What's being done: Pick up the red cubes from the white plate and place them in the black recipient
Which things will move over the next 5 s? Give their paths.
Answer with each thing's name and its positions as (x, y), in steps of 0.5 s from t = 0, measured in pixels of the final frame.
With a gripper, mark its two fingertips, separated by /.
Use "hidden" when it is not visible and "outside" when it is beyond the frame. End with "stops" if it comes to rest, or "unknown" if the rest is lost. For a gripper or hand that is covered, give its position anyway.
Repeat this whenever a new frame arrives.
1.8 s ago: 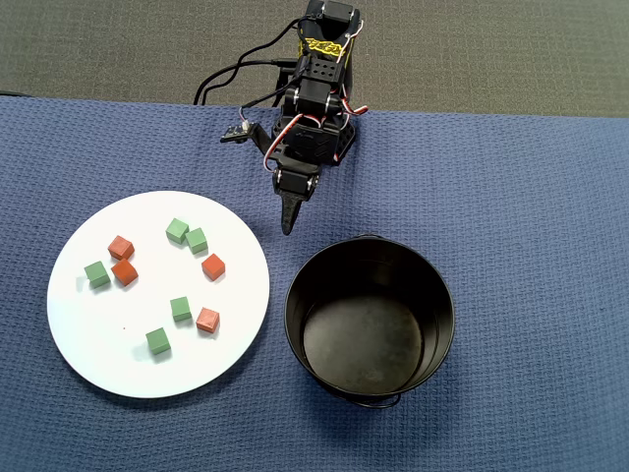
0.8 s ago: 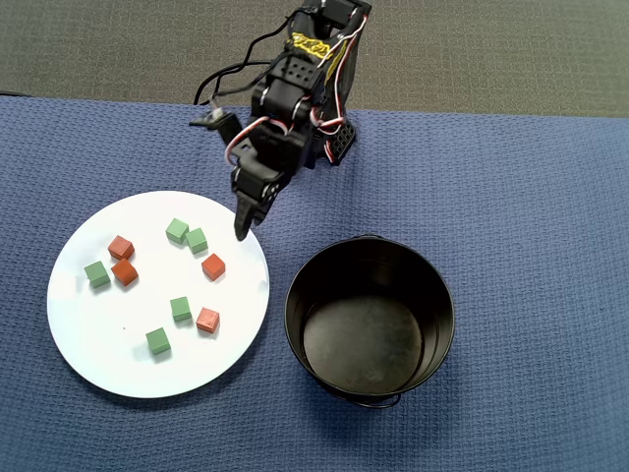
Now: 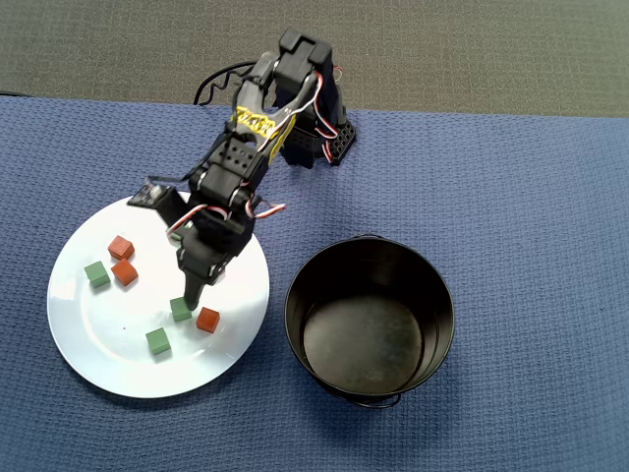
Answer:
red cube: (207, 320) (207, 320) (207, 320) (209, 318) (229, 294) (325, 282) (394, 328) (402, 338) stops
gripper: (210, 288)/(202, 300) (211, 301)/(203, 315) (209, 312)/(202, 327) (211, 311)/(209, 315) (197, 287)/(195, 289) (324, 284)/(324, 286) (319, 271)/(320, 289) (189, 249)/(180, 270) (198, 254)/(183, 268) (220, 254)/(206, 268) (218, 262)/(207, 274)

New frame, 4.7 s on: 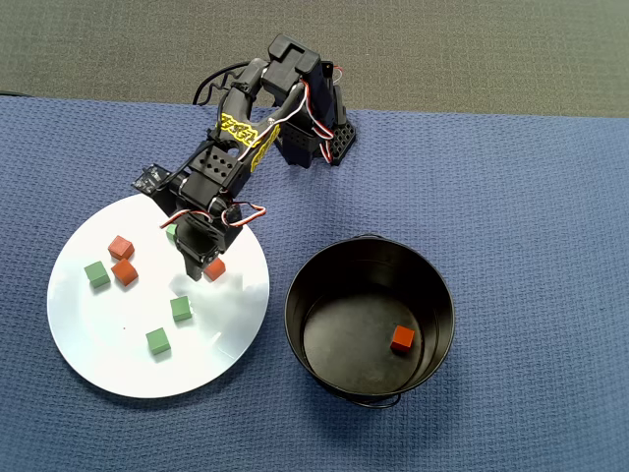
red cube: (213, 267) (212, 268) (211, 268) (212, 266) (252, 268) (373, 315) (374, 356) (375, 381) stops
gripper: (221, 257)/(208, 271) (221, 259)/(211, 272) (223, 259)/(215, 269) (210, 263)/(208, 266) (248, 266)/(246, 268) (370, 294)/(371, 306) (202, 260)/(190, 271) (168, 261)/(154, 272) (135, 259)/(119, 267) (135, 263)/(118, 273) (133, 268)/(116, 278)

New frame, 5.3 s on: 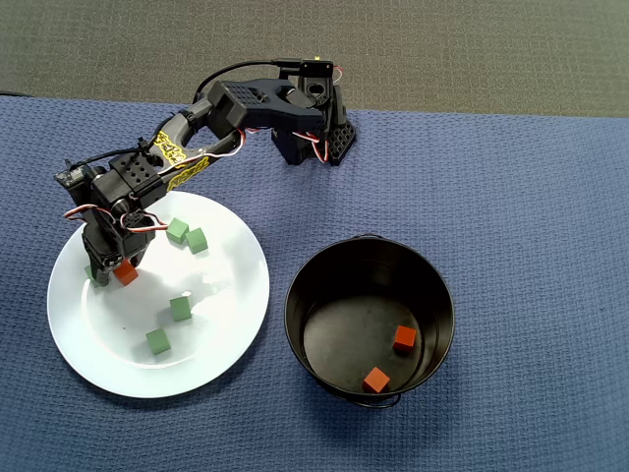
red cube: (124, 272) (119, 270) (132, 271) (211, 287) (275, 304) (329, 322) (371, 336) stops
gripper: (130, 270)/(116, 279) (129, 271)/(125, 273) (115, 259)/(112, 260) (180, 270)/(177, 272) (347, 289)/(347, 295) (237, 267)/(226, 283) (167, 236)/(153, 253) (141, 235)/(128, 250) (129, 239)/(117, 253) (124, 243)/(111, 257) (119, 245)/(116, 249)

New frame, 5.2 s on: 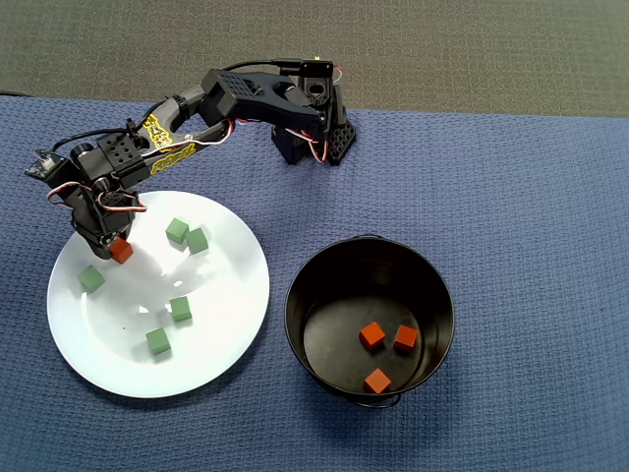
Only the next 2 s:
red cube: (371, 336) (371, 336) (371, 336) (380, 335) (388, 334)
red cube: (120, 251) (117, 234) (268, 293) (304, 325) (340, 357)
gripper: (119, 245)/(116, 248) (117, 229)/(114, 231) (260, 290)/(259, 293) (309, 275)/(310, 287) (237, 224)/(237, 224)

